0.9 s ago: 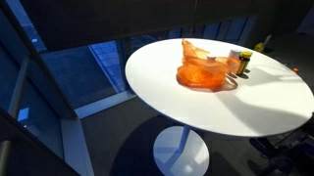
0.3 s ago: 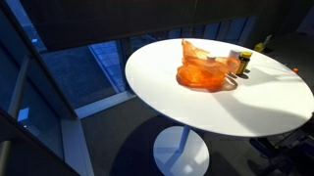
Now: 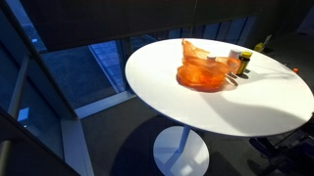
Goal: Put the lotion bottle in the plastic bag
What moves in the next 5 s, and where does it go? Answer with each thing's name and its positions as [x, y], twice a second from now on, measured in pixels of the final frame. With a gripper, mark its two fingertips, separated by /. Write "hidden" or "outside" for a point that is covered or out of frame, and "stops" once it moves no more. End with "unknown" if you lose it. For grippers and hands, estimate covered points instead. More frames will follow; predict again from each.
gripper: outside outside [293, 16]/[273, 16] [268, 29]/[250, 30] [265, 29]/[247, 29] [257, 36]/[240, 36] [245, 46]/[231, 48] [237, 50]/[224, 53] [231, 53]/[224, 55] [228, 52]/[224, 53] [233, 48]/[222, 51]

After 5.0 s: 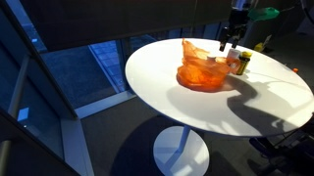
white lotion bottle: [232, 61] [232, 61] [232, 60] [228, 50] [224, 40] [220, 36] [217, 44] [214, 52] [212, 61] [210, 69] [210, 69]
gripper: [233, 48]/[222, 51] [239, 50]/[227, 53] [237, 55]/[231, 58] [234, 48]/[230, 50] [231, 34]/[226, 35] [227, 30]/[222, 31] [223, 38]/[218, 39] [219, 52]/[214, 54] [218, 60]/[213, 62] [225, 52]/[212, 56] [236, 39]/[222, 43]

